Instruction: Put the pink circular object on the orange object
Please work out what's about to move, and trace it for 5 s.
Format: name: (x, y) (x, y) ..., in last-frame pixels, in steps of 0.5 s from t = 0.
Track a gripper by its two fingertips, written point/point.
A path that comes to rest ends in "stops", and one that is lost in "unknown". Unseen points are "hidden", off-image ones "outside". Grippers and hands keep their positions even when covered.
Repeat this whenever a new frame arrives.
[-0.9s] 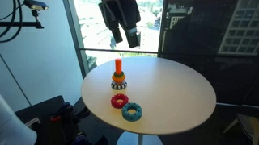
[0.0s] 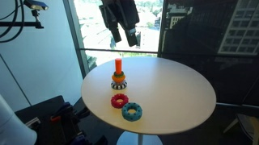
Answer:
gripper: (133, 47)/(119, 44) (127, 52)/(115, 47) (123, 69)/(112, 62) (123, 79)/(112, 72) (123, 82)/(112, 76) (122, 85)/(112, 78) (120, 91)/(110, 84) (120, 94)/(110, 86) (118, 97)/(108, 90) (119, 100)/(109, 92) (117, 100)/(112, 96)

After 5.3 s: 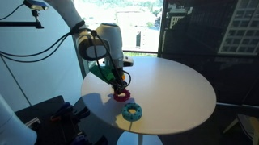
pink ring: (122, 95) (121, 80) (120, 65) (119, 51) (118, 53) (118, 55) (120, 56) (120, 58) (119, 61) (119, 67) (119, 72)
gripper: (119, 94)/(116, 92) (120, 79)/(117, 77) (119, 61)/(115, 59) (116, 51)/(112, 49) (114, 52)/(110, 51) (116, 55)/(113, 53) (117, 56)/(114, 54) (118, 58)/(114, 56) (116, 59)/(112, 58) (118, 60)/(110, 55) (119, 60)/(109, 56)

